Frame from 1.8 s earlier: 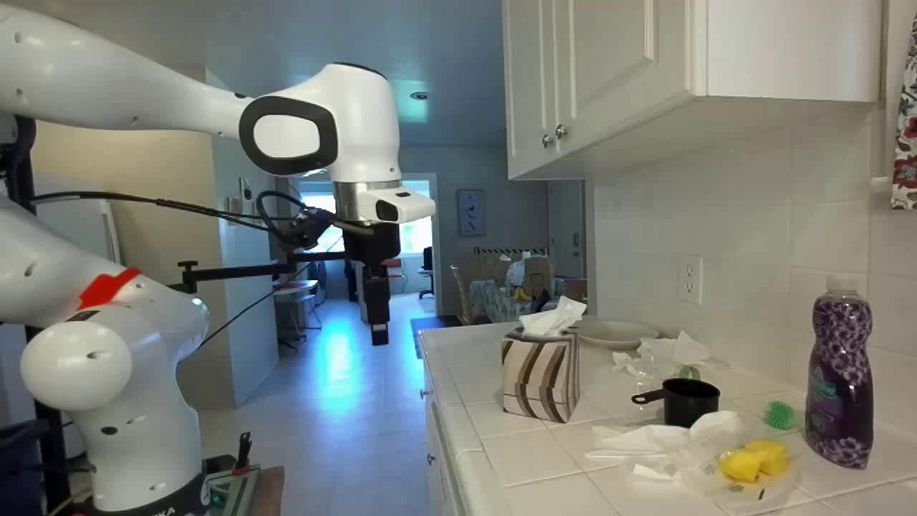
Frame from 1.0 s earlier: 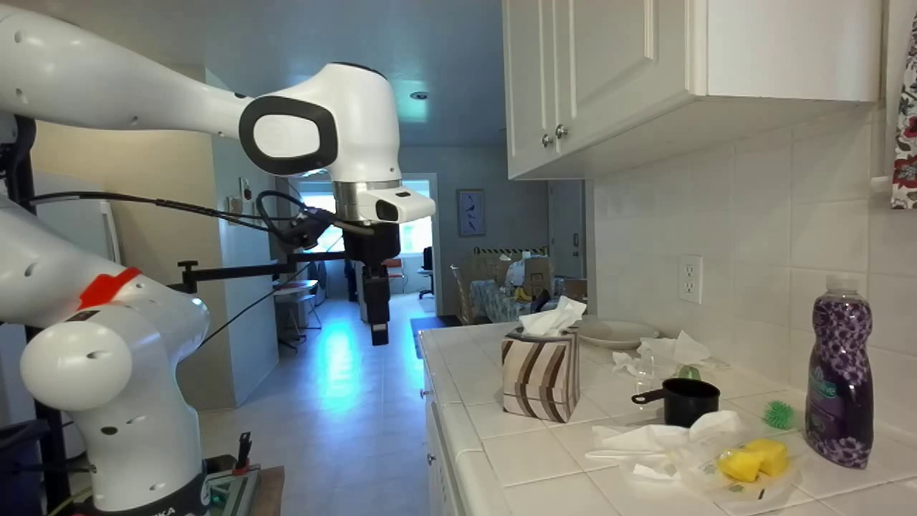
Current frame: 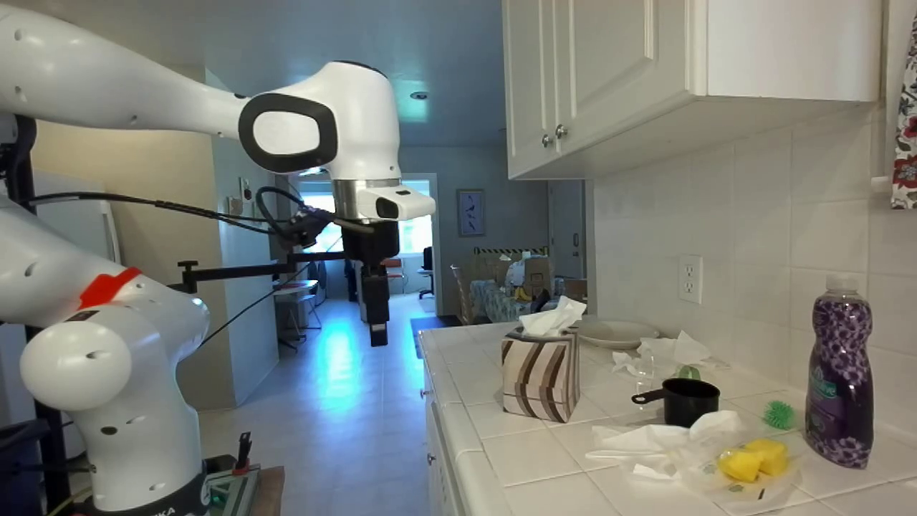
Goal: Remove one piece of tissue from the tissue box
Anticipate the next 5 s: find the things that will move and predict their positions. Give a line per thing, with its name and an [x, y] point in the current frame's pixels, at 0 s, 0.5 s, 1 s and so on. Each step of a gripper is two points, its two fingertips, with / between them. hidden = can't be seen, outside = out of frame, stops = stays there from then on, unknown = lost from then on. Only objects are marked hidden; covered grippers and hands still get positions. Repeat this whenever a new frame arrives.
gripper: [380, 345]/[377, 319] [397, 319]/[378, 310] [448, 312]/[413, 309] [452, 310]/[417, 308] [492, 295]/[452, 299] [526, 308]/[485, 307] [541, 310]/[501, 307] [551, 316]/[511, 312] [557, 315]/[517, 312] [553, 322]/[532, 320] [546, 321]/[545, 321]

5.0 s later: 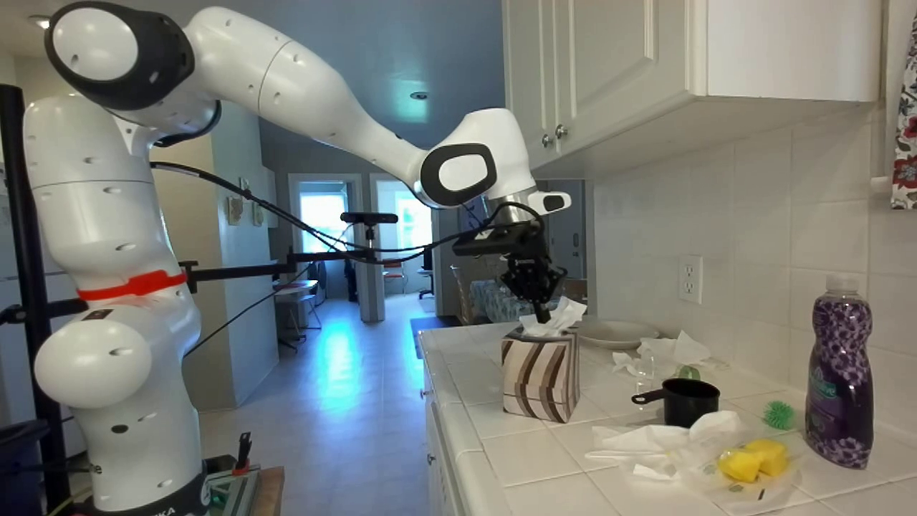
white tissue: [555, 318] [555, 318] [555, 318] [556, 321] [558, 322] [556, 319] [554, 312] [555, 301] [553, 292] [545, 284] [539, 278]
gripper: [546, 321]/[545, 321] [552, 317]/[544, 316] [570, 311]/[539, 310] [579, 320]/[544, 318] [569, 321]/[557, 320] [562, 314]/[561, 314] [551, 300]/[551, 300] [550, 281]/[549, 281] [548, 266]/[547, 266] [542, 253]/[542, 254] [537, 242]/[537, 242]

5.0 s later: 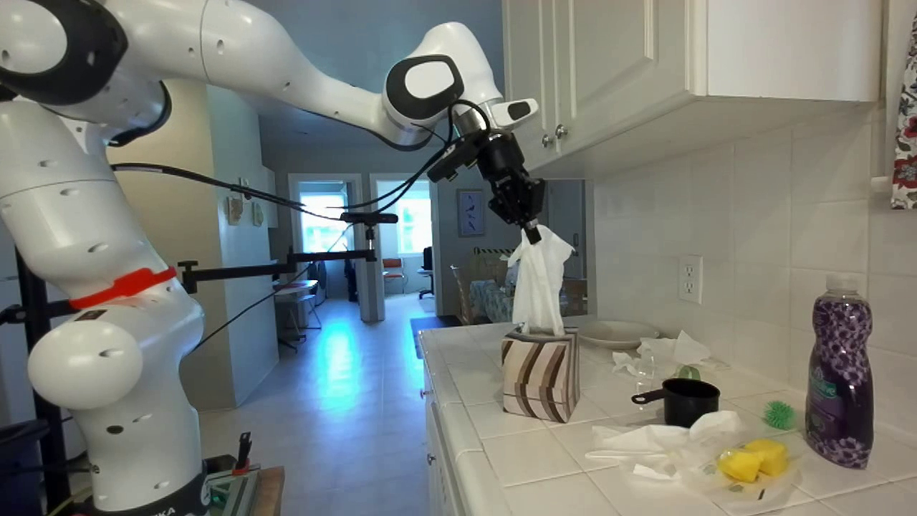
white tissue: [539, 278] [527, 281] [526, 278] [534, 295] [541, 312] [549, 330] [554, 354] [541, 415] [521, 474] [516, 484] [516, 484]
gripper: [537, 242]/[537, 242] [531, 236]/[531, 236] [526, 231]/[526, 231] [528, 238]/[527, 238] [531, 262]/[531, 261] [543, 280]/[542, 280] [551, 309]/[551, 308] [560, 329]/[553, 321] [565, 333]/[545, 310] [538, 317]/[515, 293] [501, 293]/[480, 276]

